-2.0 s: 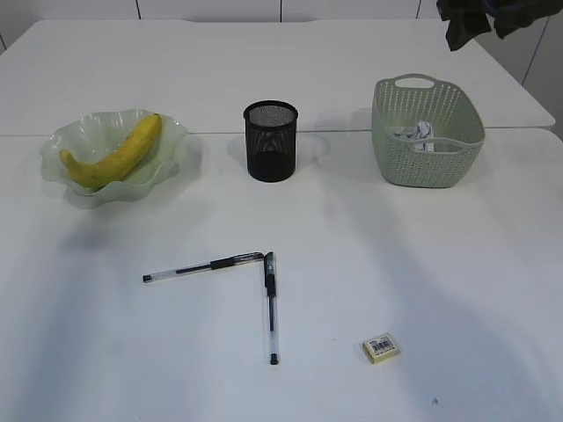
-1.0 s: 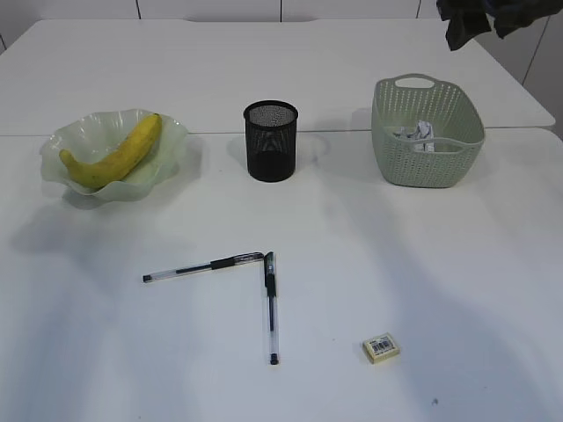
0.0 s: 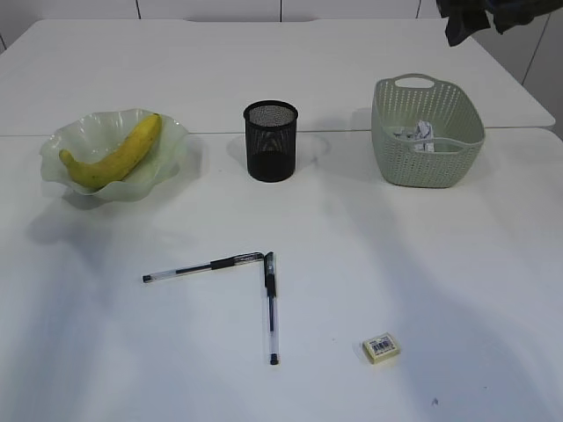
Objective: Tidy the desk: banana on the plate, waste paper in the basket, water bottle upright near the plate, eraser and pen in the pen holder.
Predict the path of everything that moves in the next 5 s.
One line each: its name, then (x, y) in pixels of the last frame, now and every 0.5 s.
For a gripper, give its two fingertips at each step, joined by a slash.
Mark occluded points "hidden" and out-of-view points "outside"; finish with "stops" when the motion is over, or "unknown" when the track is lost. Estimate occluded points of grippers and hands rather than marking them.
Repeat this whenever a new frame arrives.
robot's left gripper: outside outside outside outside/(17, 107) outside/(16, 106) outside/(20, 117) outside outside outside outside outside/(16, 172)
robot's right gripper: (457, 37)/(499, 25) (455, 32)/(497, 20) (458, 29)/(500, 16) (457, 24)/(499, 11) (457, 23)/(499, 10) (456, 19)/(498, 6) (454, 11)/outside (452, 4)/outside outside outside outside

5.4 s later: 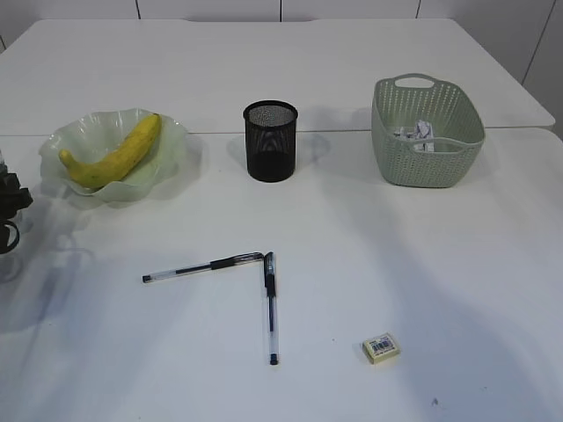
clear water bottle with green label: (5, 195) (6, 189) (7, 182) (9, 174) stops
robot's left gripper: outside/(27, 178) outside/(27, 175) (3, 174)/(31, 168) (9, 167)/(37, 162) (15, 167)/(42, 163) (15, 167)/(42, 162) (15, 167)/(42, 162) (12, 167)/(40, 162) (8, 168)/(36, 162) stops

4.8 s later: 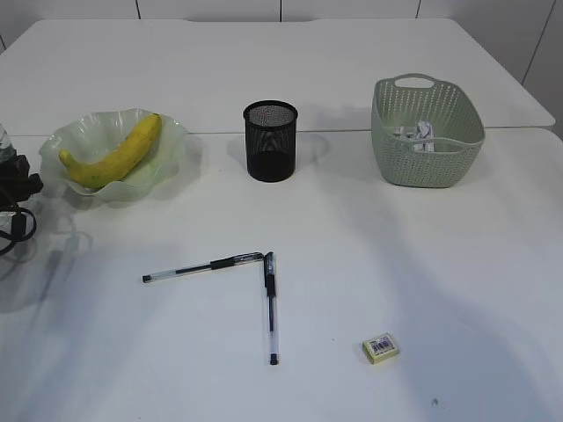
robot's left gripper: (7, 168)/(37, 162) (10, 167)/(40, 162) (8, 167)/(37, 163) (8, 167)/(37, 162) (7, 167)/(39, 162) (7, 170)/(41, 164) (4, 171)/(43, 163) outside/(38, 150) outside/(26, 117) outside/(18, 85) outside/(6, 62)

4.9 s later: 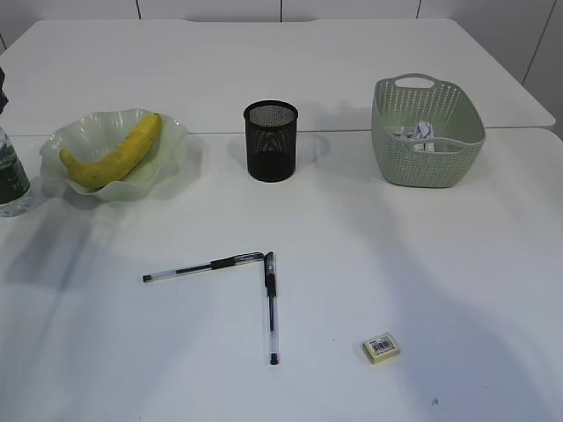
robot's left gripper: outside/(9, 67) outside outside outside outside stops
robot's right gripper: outside outside outside outside (353, 32)/(388, 30) (350, 85)/(386, 86) (309, 111)/(347, 110) (366, 217)/(406, 210) (386, 280)/(429, 269) (388, 293)/(430, 279) (385, 320)/(425, 306)

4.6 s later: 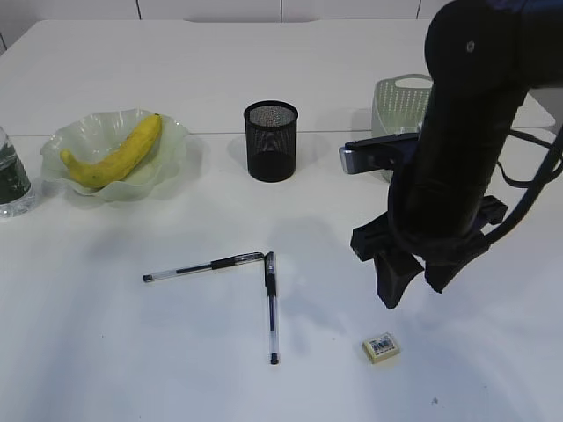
robot's right gripper: (387, 302)/(428, 288) (381, 324)/(421, 311) (364, 314)/(405, 303) (372, 350)/(412, 338) (363, 336)/(400, 324) (364, 343)/(401, 330) (367, 353)/(404, 340) (368, 349)/(404, 334) (367, 356)/(403, 342) stops

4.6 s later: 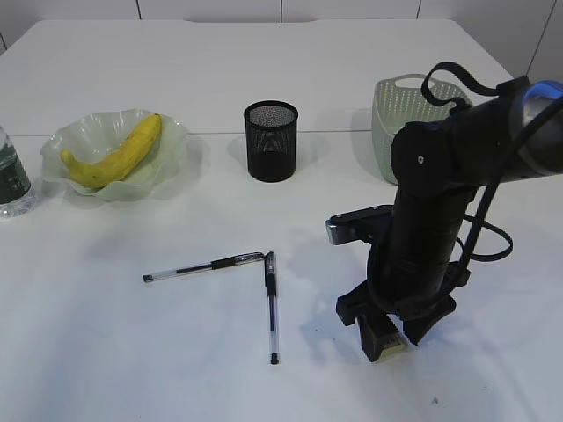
yellow eraser with barcode: (388, 345) (388, 344) (388, 344) (387, 344) (387, 344) (387, 343) (388, 343) (389, 343) (390, 343) (388, 337) (386, 331)

